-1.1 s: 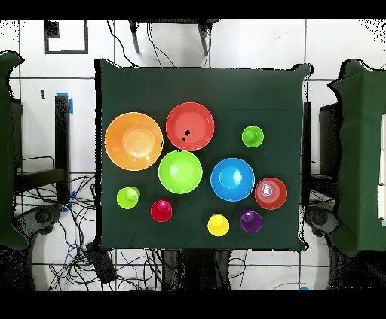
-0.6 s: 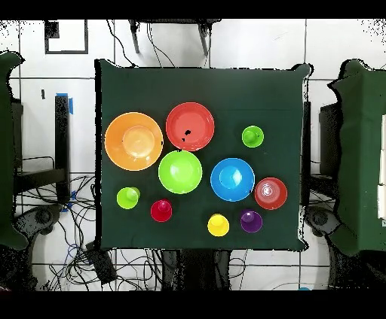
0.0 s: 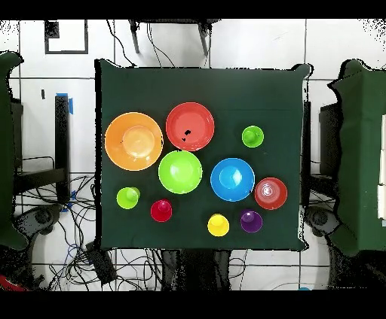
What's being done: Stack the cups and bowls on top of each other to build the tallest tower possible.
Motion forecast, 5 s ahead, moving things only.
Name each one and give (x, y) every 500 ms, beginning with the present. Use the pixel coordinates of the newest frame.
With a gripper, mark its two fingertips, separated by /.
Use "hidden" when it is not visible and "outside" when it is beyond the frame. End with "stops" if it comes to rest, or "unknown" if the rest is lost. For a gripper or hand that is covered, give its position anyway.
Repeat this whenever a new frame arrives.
gripper: (23, 269)/(38, 276) (32, 273)/(46, 280) (33, 270)/(47, 276) (43, 268)/(56, 273) (50, 274)/(62, 278) (57, 267)/(69, 272) (76, 241)/(87, 248) (97, 225)/(106, 234) (113, 212)/(122, 221) (121, 198)/(131, 206) (131, 182)/(141, 190)

